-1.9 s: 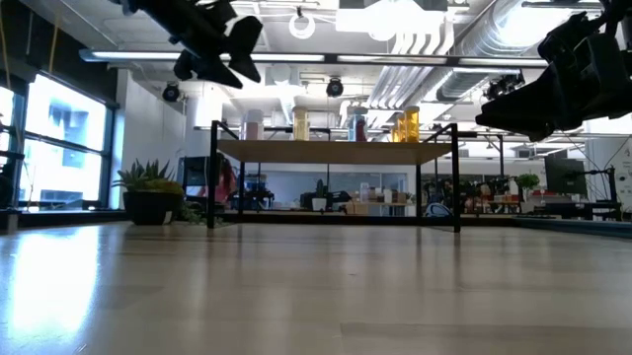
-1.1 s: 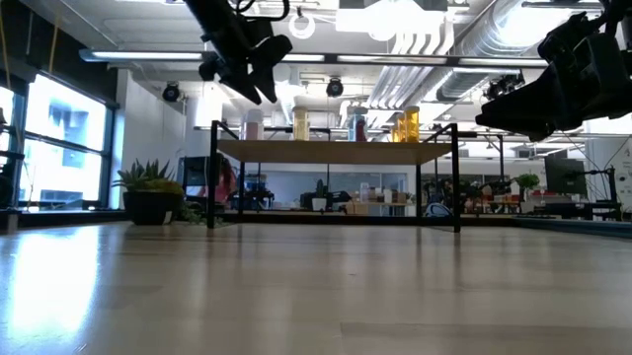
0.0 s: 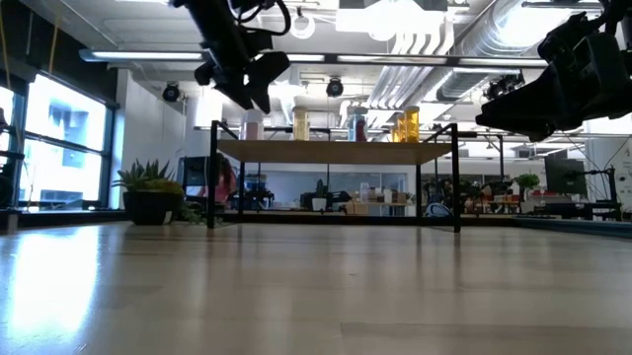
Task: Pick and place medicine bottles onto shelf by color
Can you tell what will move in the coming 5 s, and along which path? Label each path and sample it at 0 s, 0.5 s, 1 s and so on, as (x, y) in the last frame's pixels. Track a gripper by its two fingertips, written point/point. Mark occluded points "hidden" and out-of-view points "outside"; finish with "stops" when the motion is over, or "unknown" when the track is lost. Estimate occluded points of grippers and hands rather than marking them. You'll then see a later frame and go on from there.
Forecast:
robot's left gripper: (254, 111)/(268, 112) (250, 109)/(264, 111) (230, 92)/(244, 95) (219, 110)/(233, 113) (215, 110)/(230, 114) (224, 116)/(238, 119) (231, 116)/(245, 117) (222, 101)/(236, 103) (219, 117)/(233, 119) (227, 119)/(241, 119) (229, 120)/(243, 120)

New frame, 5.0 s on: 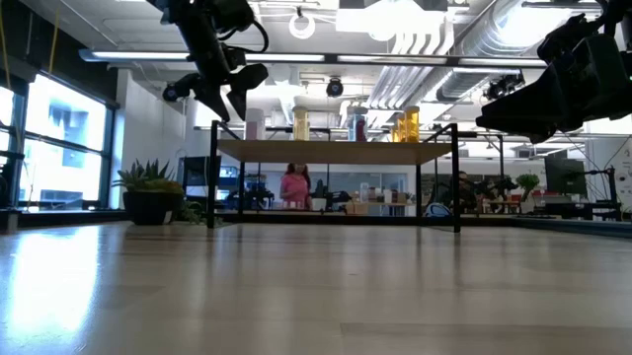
robot's left gripper: (229, 120)/(243, 120) (230, 120)/(244, 119) (230, 131)/(245, 132) (236, 130)/(250, 130) (236, 92)/(248, 89) (214, 68)/(223, 58) (181, 85)/(183, 69) (166, 109)/(165, 92) (164, 126)/(162, 114) (167, 116)/(162, 110) (166, 119)/(161, 113)
robot's right gripper: (481, 112)/(476, 122) (481, 112)/(475, 122) (481, 112)/(475, 122) (481, 112)/(475, 122) (479, 92)/(473, 104) (474, 52)/(469, 64) (483, 10)/(471, 25) (489, 42)/(479, 56) (486, 76)/(477, 88) (489, 106)/(479, 118) (489, 112)/(482, 127)

